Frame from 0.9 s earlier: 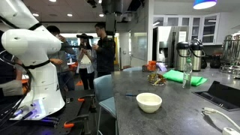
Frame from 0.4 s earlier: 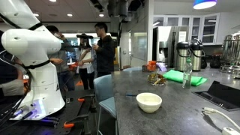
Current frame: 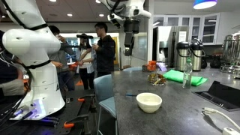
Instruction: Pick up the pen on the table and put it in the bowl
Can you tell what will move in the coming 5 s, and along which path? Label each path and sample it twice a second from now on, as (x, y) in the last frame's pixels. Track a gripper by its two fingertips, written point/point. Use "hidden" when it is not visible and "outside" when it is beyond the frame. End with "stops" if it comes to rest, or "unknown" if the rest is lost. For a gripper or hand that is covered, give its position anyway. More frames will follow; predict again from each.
blue pen: (135, 95) (135, 95) (135, 95) (135, 95) (135, 95) (135, 95) (135, 95) (135, 95) (133, 94) (134, 89) (141, 84)
gripper: (128, 56)/(130, 55) (140, 72)/(140, 69) (142, 84)/(141, 79) (136, 91)/(136, 86) (138, 96)/(138, 90) (139, 96)/(139, 90) (140, 97)/(141, 92) (141, 98)/(142, 95) (141, 96)/(141, 95) (139, 90)/(139, 89) (151, 84)/(150, 83)

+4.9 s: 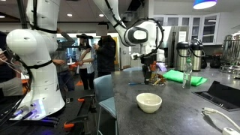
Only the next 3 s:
blue pen: (138, 84) (150, 87) (159, 91) (160, 94) (158, 96) (156, 98) (156, 100)
gripper: (147, 84)/(147, 83) (164, 84)/(163, 83) (171, 89)/(170, 88) (173, 92)/(172, 91) (170, 94)/(169, 93) (167, 95)/(167, 94) (167, 95)/(165, 91)

